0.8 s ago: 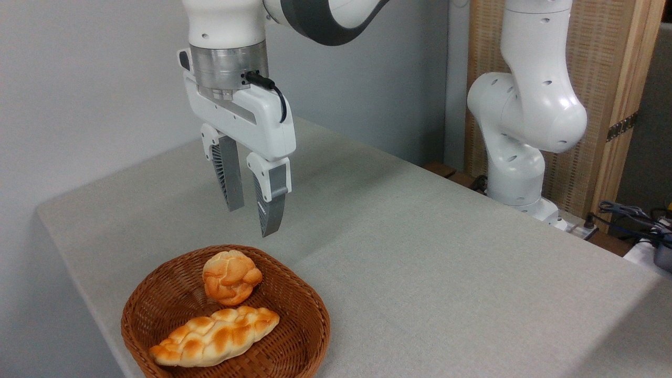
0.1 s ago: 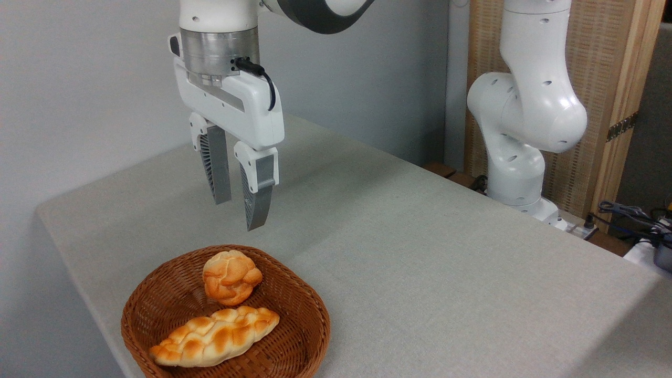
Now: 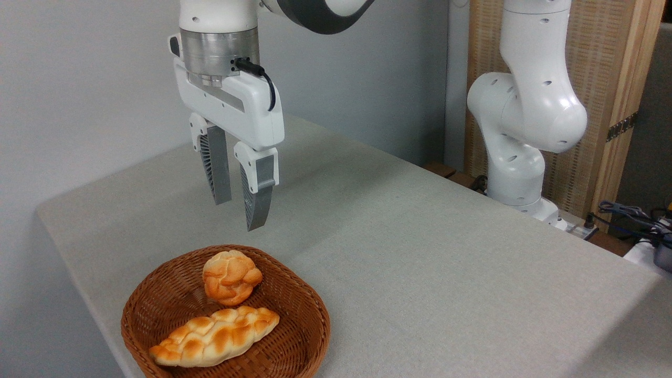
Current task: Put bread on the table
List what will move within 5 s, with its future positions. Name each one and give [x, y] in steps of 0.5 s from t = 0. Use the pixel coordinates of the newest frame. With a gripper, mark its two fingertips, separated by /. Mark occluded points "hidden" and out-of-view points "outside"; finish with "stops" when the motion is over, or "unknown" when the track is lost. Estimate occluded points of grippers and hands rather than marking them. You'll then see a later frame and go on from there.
round knotted bread roll: [231, 277] [231, 277] [231, 277] [231, 277] [231, 277] [231, 277] [231, 277] [231, 277] [228, 275] [226, 248] [251, 226]
robot gripper: [223, 202]/[256, 228] [224, 204]/[257, 229] [224, 204]/[256, 230] [220, 220]/[250, 247] [217, 237]/[244, 264] [215, 251]/[240, 278] [217, 256]/[242, 282] [220, 261]/[243, 287] [218, 261]/[237, 281] [216, 232]/[232, 249] [240, 211]/[258, 227]

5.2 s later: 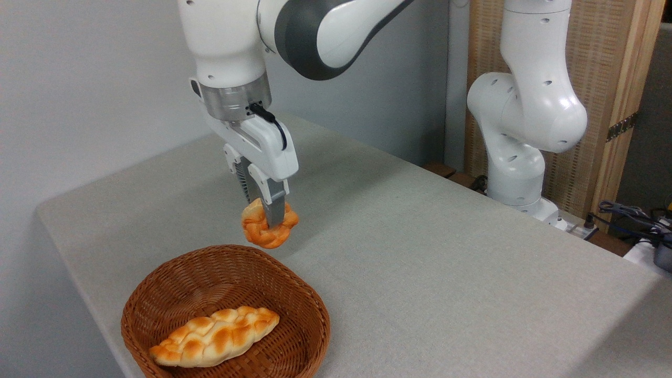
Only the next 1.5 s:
round knotted bread roll: [269, 223] [281, 224] [288, 226] [294, 228]
robot gripper: [257, 210]/[276, 225] [269, 213]/[288, 228] [257, 208]/[279, 227] [240, 201]/[265, 225]

